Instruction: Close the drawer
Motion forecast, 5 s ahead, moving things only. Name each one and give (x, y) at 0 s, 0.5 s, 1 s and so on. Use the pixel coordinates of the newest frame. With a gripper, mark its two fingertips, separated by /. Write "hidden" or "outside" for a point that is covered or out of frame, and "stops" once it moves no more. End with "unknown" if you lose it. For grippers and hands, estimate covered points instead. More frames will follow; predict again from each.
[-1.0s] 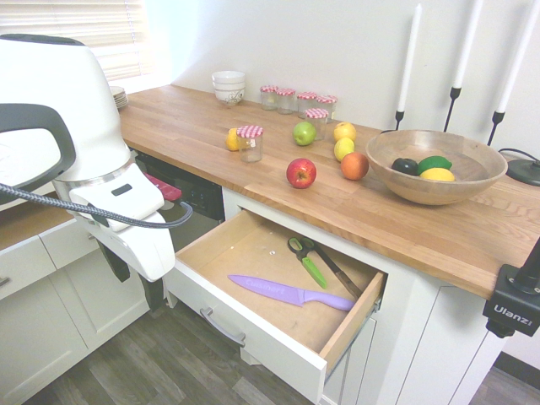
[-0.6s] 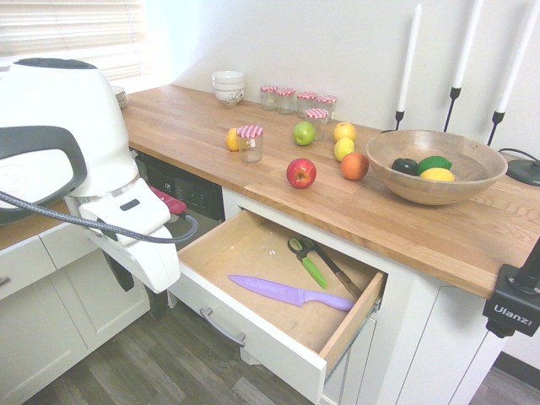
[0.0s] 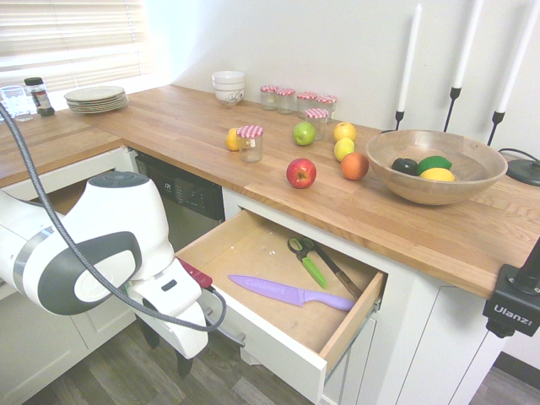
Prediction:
white wooden drawer with metal handle: (273, 295) (273, 295) (273, 295) (273, 295) (273, 295) (273, 295) (288, 280) (304, 263) (314, 252) (320, 245) (321, 245)
gripper: (184, 368)/(157, 343) (194, 390)/(168, 363) (199, 393)/(174, 366) (195, 382)/(181, 367) (194, 377)/(189, 372) (218, 349)/(218, 348) (238, 326)/(238, 326) (256, 295)/(256, 295) (275, 279)/(275, 279) (282, 268)/(282, 268) (282, 268)/(282, 268)

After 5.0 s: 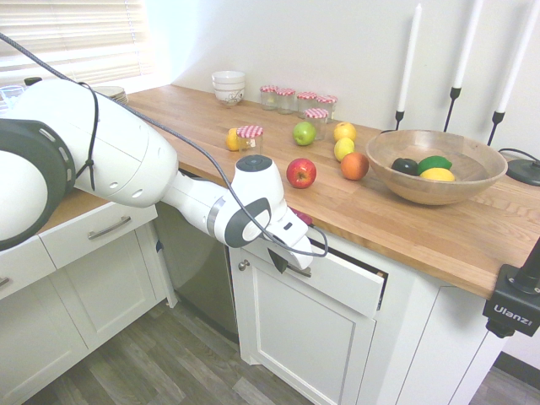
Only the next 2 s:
gripper: (282, 268)/(282, 268) (286, 257)/(286, 257) (268, 288)/(268, 288) (234, 308)/(234, 308) (204, 321)/(204, 321)

